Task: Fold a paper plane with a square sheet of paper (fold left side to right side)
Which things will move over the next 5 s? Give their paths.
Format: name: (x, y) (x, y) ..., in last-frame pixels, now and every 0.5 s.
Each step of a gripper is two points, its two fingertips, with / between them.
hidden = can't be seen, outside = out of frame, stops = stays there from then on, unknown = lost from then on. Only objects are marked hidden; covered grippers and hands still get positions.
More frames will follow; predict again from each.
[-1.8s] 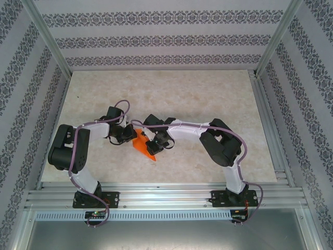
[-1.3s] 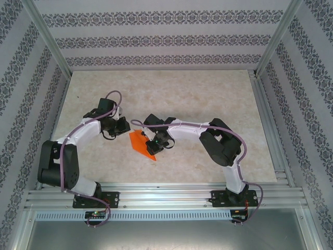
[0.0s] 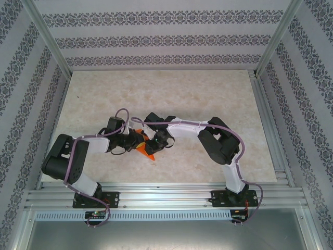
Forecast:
robot's right gripper: (148, 154)/(151, 153) (149, 153)/(153, 151) (153, 146)/(157, 145) (153, 152)/(156, 151) (154, 155)/(156, 154) (156, 159)/(156, 159) (154, 149)/(158, 148) (149, 146)/(153, 145) (150, 145)/(151, 145) stops

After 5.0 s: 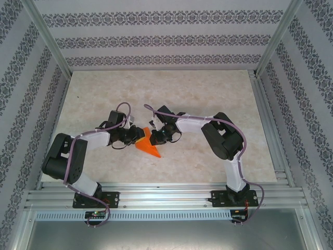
robot's left gripper: (144, 138)/(146, 136) (142, 143)/(142, 143) (142, 144)/(142, 144) (142, 144)/(142, 144) (142, 144)/(142, 144) (142, 144)/(142, 144) (144, 134)/(145, 133) (146, 138)/(147, 138) stops
robot's right gripper: (152, 145)/(152, 145) (152, 145)/(152, 145) (151, 144)/(152, 144) (152, 144)/(152, 143) (153, 144)/(153, 144) (153, 145)/(153, 144) (152, 145)/(153, 145) (152, 145)/(153, 145) (152, 143)/(155, 142) (150, 148)/(153, 148) (151, 152)/(154, 152)

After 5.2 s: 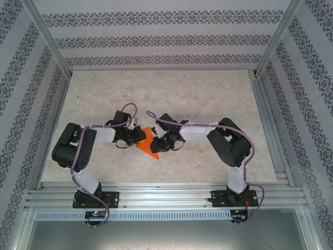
robot's left gripper: (146, 139)/(146, 139) (146, 139)/(146, 139) (146, 139)/(146, 139) (146, 139)/(146, 139) (147, 141)/(147, 141) (147, 141)/(147, 141) (147, 141)/(147, 141) (143, 137)/(144, 137) (147, 143)/(147, 143) (153, 147)/(153, 147) (154, 149)/(154, 149)
robot's right gripper: (152, 153)/(154, 153) (154, 153)/(155, 153) (148, 151)/(149, 151) (151, 154)/(152, 154) (156, 158)/(156, 158) (166, 166)/(167, 166) (152, 152)/(153, 152) (155, 157)/(157, 157) stops

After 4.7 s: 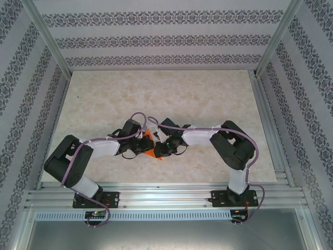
robot's left gripper: (154, 148)/(154, 148) (153, 149)/(153, 149) (150, 147)/(150, 147) (143, 141)/(143, 141) (138, 134)/(139, 134) (133, 129)/(134, 129) (116, 114)/(121, 110) (128, 139)/(134, 133) (134, 142)/(139, 136) (139, 141)/(144, 136) (146, 136)/(147, 135)
robot's right gripper: (156, 158)/(157, 157) (156, 158)/(157, 158) (156, 158)/(157, 158) (155, 158)/(156, 158) (154, 158)/(155, 157) (154, 157)/(155, 157) (154, 156)/(158, 155) (150, 139)/(156, 138) (151, 140)/(156, 140) (151, 140)/(156, 140) (158, 137)/(163, 137)

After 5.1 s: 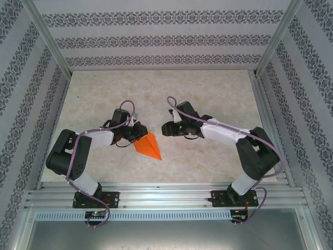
orange folded paper: (147, 144) (157, 107) (163, 102) (165, 101) (165, 107) (172, 121) (174, 132) (174, 135) stops
robot's left gripper: (148, 134)/(149, 133) (155, 101)/(155, 101) (163, 95)/(163, 95) (164, 97)/(164, 97) (164, 99)/(165, 100) (117, 92)/(130, 91) (105, 114)/(119, 109) (108, 118)/(122, 113) (139, 138)/(149, 133) (158, 130)/(165, 126) (164, 129)/(167, 127)
robot's right gripper: (162, 132)/(169, 132) (183, 122)/(194, 122) (175, 126)/(179, 121) (168, 126)/(170, 123) (170, 126)/(171, 126) (181, 130)/(181, 130) (184, 139)/(184, 139) (170, 156)/(177, 146) (168, 139)/(184, 132) (188, 129)/(199, 132) (187, 129)/(196, 132)

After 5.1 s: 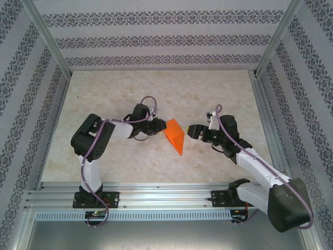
robot's left gripper: (165, 129)/(167, 127) (168, 121)/(168, 121) (169, 126)/(169, 126) (169, 127)/(169, 127) (168, 127)/(168, 127) (162, 127)/(168, 128) (163, 136)/(171, 141) (170, 149)/(178, 157) (170, 148)/(176, 153) (172, 150)/(175, 152) (172, 152)/(173, 152)
robot's right gripper: (187, 129)/(195, 132) (186, 129)/(193, 130) (181, 124)/(185, 125) (178, 124)/(180, 124) (179, 126)/(180, 126) (181, 129)/(181, 129) (184, 129)/(184, 130) (183, 131)/(183, 131) (183, 132)/(183, 133) (182, 132)/(182, 132) (186, 125)/(190, 128)

